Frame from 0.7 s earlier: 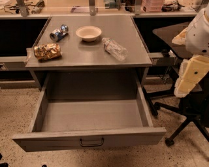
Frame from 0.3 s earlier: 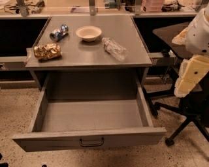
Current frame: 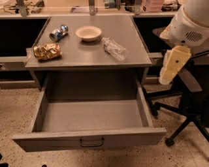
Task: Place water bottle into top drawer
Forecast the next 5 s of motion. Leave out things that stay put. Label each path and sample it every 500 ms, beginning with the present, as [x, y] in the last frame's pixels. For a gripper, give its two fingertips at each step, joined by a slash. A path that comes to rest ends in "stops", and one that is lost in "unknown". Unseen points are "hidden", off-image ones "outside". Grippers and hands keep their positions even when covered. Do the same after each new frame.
clear plastic water bottle: [115, 49] [115, 49] [114, 49] [112, 50] [111, 50] [109, 49] [110, 47] [105, 51] [91, 66] [89, 74] [88, 82]
robot gripper: [164, 82]/[161, 37] [139, 64]/[141, 31] [125, 58]/[129, 33] [115, 58]/[120, 39] [106, 58]/[111, 45] [107, 56]/[111, 45] [109, 54]/[112, 43] [105, 59]/[109, 48] [94, 73]/[96, 62] [94, 82]/[94, 70] [93, 89]/[92, 77]

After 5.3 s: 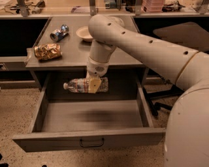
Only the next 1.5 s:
clear plastic water bottle: [87, 85] [88, 98] [89, 106] [89, 108]
robot gripper: [92, 93]/[91, 81] [94, 105]/[92, 94] [94, 113]/[93, 102] [94, 116]/[92, 101]

